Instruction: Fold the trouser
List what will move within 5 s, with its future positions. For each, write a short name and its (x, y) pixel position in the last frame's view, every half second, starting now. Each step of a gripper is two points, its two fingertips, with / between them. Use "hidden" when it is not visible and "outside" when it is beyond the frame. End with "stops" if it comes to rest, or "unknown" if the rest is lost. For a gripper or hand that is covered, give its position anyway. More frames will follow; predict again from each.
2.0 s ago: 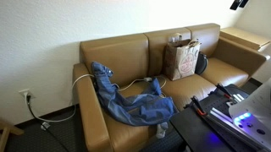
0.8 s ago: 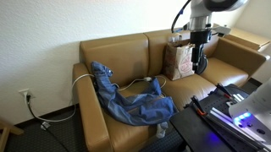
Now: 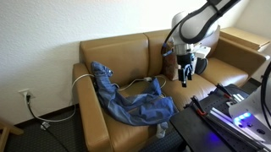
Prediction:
blue jeans: (130, 102) (130, 102) (130, 102) (130, 102) (130, 103) (130, 103) (130, 103) (126, 106) (122, 109) (120, 111) (120, 111)
small light grey cloth: (161, 129) (161, 129) (161, 129) (161, 129) (161, 130) (161, 131) (161, 131) (156, 138) (151, 146) (148, 150) (148, 150)
gripper: (189, 80)/(185, 86) (176, 86)/(169, 93) (172, 86)/(165, 92) (164, 85)/(156, 90) (167, 97)/(159, 101) (162, 96)/(154, 98) (156, 95)/(151, 96) (144, 94)/(144, 94) (128, 85)/(127, 85) (114, 69)/(114, 69) (111, 68)/(106, 70)

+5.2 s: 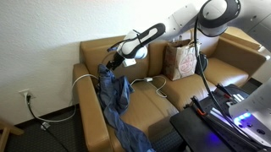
gripper: (112, 69)/(107, 71) (118, 87)/(113, 88) (123, 99)/(118, 100) (136, 102)/(131, 102) (133, 100)/(128, 101) (126, 102)/(120, 108) (129, 103)/(122, 111) (133, 102)/(126, 110) (133, 105)/(126, 112) (126, 98)/(117, 105) (120, 110)/(109, 122)

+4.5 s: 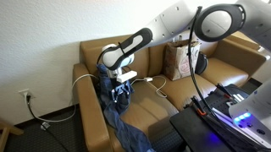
gripper: (127, 98)/(118, 105) (120, 108)/(109, 120) (124, 118)/(111, 132) (146, 115)/(134, 125) (141, 110)/(128, 117) (135, 117)/(122, 119) (136, 119)/(123, 122) (126, 118)/(114, 121) (122, 120)/(110, 124) (123, 128)/(117, 130) (121, 123)/(119, 123)

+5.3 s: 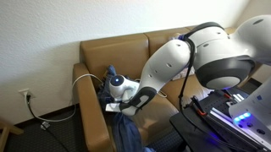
blue jeans: (119, 111) (120, 105) (122, 100) (127, 92) (130, 91) (132, 91) (133, 84) (135, 76) (134, 75) (132, 81) (126, 82)
gripper: (120, 105)/(118, 105) (120, 77)/(119, 76) (122, 72)/(121, 71) (136, 62)/(135, 61) (148, 64)/(147, 63) (146, 65)/(145, 64) (141, 55)/(141, 54) (138, 43)/(138, 41) (136, 46)/(136, 44) (123, 61)/(122, 60) (104, 66)/(103, 65)

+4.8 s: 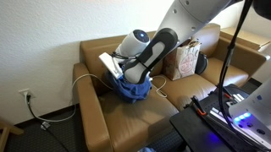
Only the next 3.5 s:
blue jeans: (130, 84) (119, 79) (121, 80) (128, 84) (135, 89) stops
gripper: (110, 70)/(109, 69) (106, 47)/(105, 46) (129, 31)/(129, 30) (145, 61)/(145, 60) (144, 85)/(143, 84) (135, 80)/(135, 79) (125, 74)/(125, 73) (147, 82)/(148, 77)

